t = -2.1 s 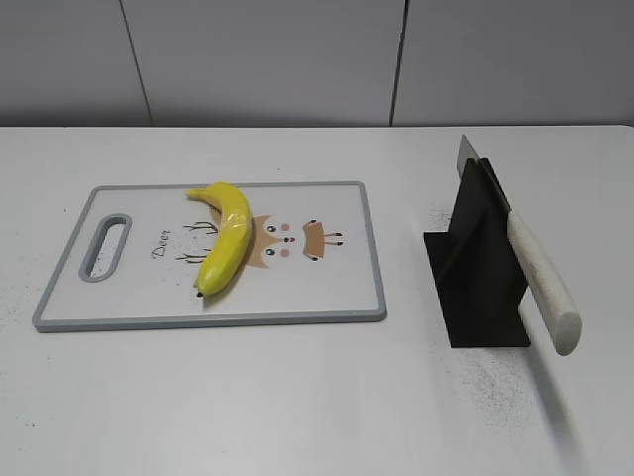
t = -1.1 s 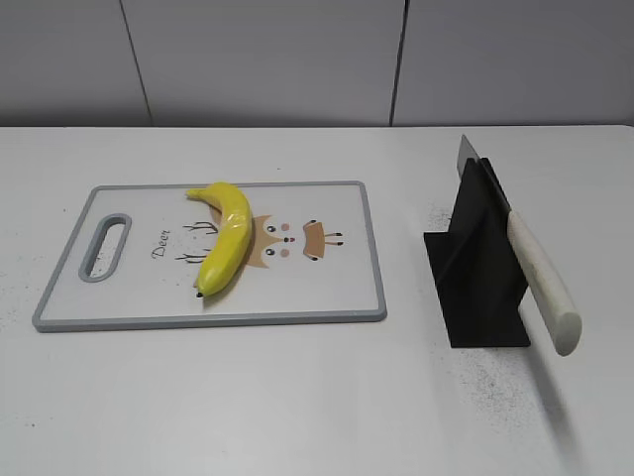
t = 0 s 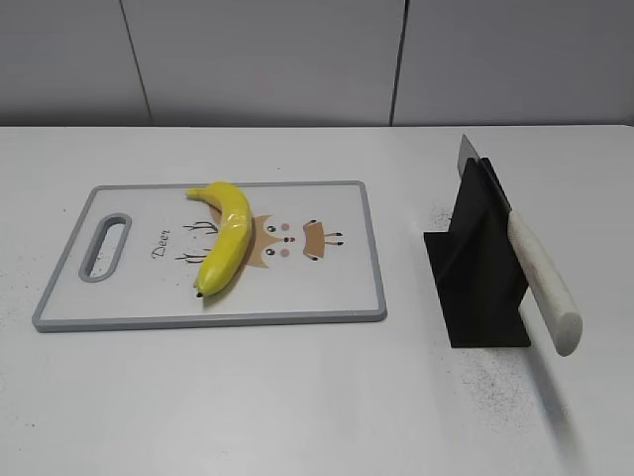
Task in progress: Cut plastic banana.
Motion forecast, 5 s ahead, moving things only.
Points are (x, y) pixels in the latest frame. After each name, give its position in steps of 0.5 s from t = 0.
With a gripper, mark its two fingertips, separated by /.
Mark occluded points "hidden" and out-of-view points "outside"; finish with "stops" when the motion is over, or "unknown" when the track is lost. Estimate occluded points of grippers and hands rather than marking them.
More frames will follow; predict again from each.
robot's right gripper: outside outside outside outside (620, 208)/outside (548, 226)/(627, 215) (513, 272)/(587, 264) (498, 297)/(562, 293) (503, 301)/(555, 298) (519, 307)/(538, 307) (519, 303)/(539, 303)

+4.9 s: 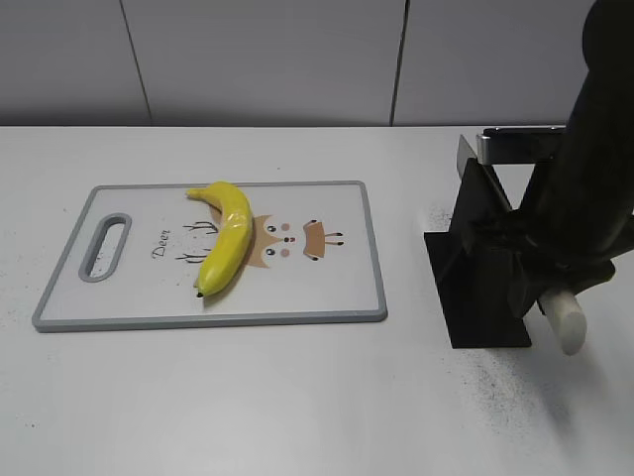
white-handled kitchen knife: (522, 244) (543, 213) (561, 180) (534, 104) (460, 87) (338, 100) (266, 126) (246, 143) (244, 149) (245, 151) (254, 207)
robot's left gripper: outside outside outside outside outside outside (24, 47)/(51, 96) (154, 96)/(157, 143) (166, 120)/(169, 147) (173, 151)/(173, 151) (189, 215)/(189, 216)
robot's right gripper: (518, 307)/(538, 307) (533, 274)/(555, 274) (564, 237)/(587, 239) (556, 134)/(577, 133) (492, 106)/(507, 99) (390, 118)/(396, 109) (345, 141)/(346, 130) (319, 159)/(319, 149) (315, 160)/(315, 150) (316, 159)/(316, 149) (318, 222)/(318, 212)

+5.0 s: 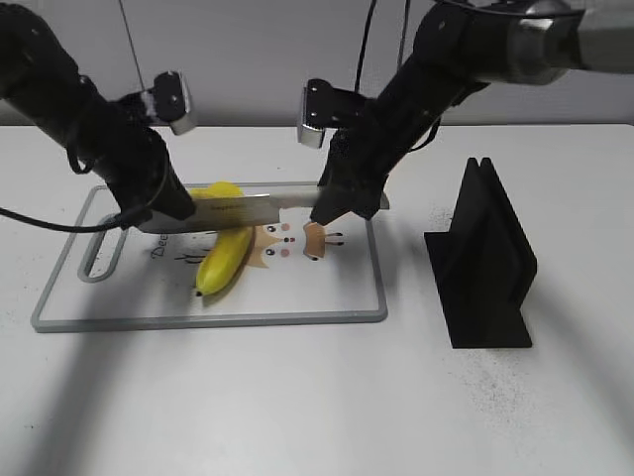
white-handled kitchen knife: (254, 207) (254, 205) (256, 168) (260, 137) (272, 150) (301, 116) (335, 69) (372, 41) (416, 8) (463, 35) (506, 83)
robot's left gripper: (189, 215)/(189, 216) (190, 213)/(190, 213) (180, 157)/(180, 157) (179, 132)/(179, 133) (174, 80)/(184, 132) (103, 19)/(142, 58) outside/(32, 122) outside outside outside outside
robot's right gripper: (318, 222)/(318, 212) (316, 210)/(316, 201) (332, 171)/(331, 161) (336, 151)/(336, 141) (346, 158)/(346, 148) (350, 132)/(353, 124) (370, 91)/(380, 86) (386, 61)/(400, 60) (420, 17)/(437, 18) (465, 50)/(483, 50) (515, 118)/(535, 119)

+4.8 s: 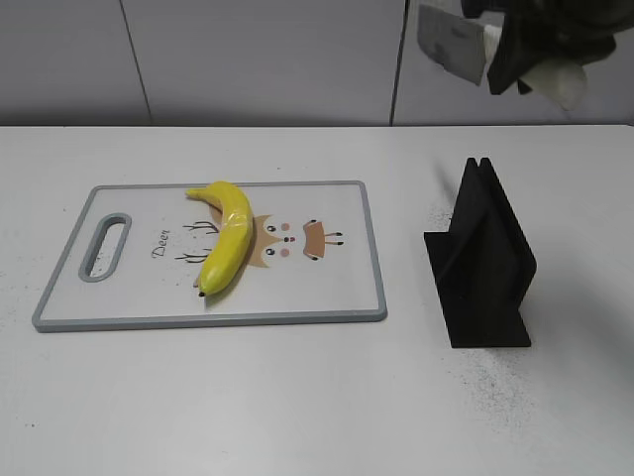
white-handled kitchen knife: (497, 57) (520, 122) (536, 174) (533, 203) (533, 214) (531, 225) (526, 239) (522, 245) stops
robot's right gripper: (496, 76)/(516, 77) (533, 170)/(554, 171) (532, 196)/(552, 197) (530, 231)/(550, 232) (529, 235)/(549, 236) (531, 247)/(551, 248) (528, 271)/(548, 273) (495, 263)/(568, 273) (522, 174)/(601, 169) outside outside

